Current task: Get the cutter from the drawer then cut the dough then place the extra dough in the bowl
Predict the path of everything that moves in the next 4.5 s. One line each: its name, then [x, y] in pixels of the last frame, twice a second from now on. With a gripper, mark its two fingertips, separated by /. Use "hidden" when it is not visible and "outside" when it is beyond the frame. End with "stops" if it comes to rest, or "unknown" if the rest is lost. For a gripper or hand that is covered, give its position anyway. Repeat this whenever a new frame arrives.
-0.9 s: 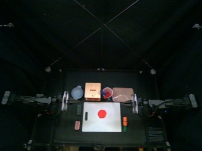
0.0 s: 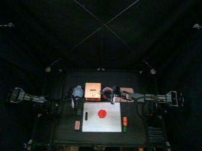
wooden drawer with red front: [93, 95] [93, 95] [93, 95] [93, 95] [93, 95] [93, 95] [93, 95] [93, 96] [93, 99] [92, 101]
left gripper: [85, 102]/[85, 100] [86, 103]/[88, 100] [91, 103]/[92, 100] [93, 102]/[94, 99] [94, 102]/[94, 99] [94, 101]/[94, 100] [94, 101]/[94, 100] [94, 103]/[94, 102] [93, 105]/[94, 104] [93, 107]/[93, 107]
right gripper: [104, 98]/[104, 94] [96, 92]/[98, 89] [93, 91]/[95, 89] stops

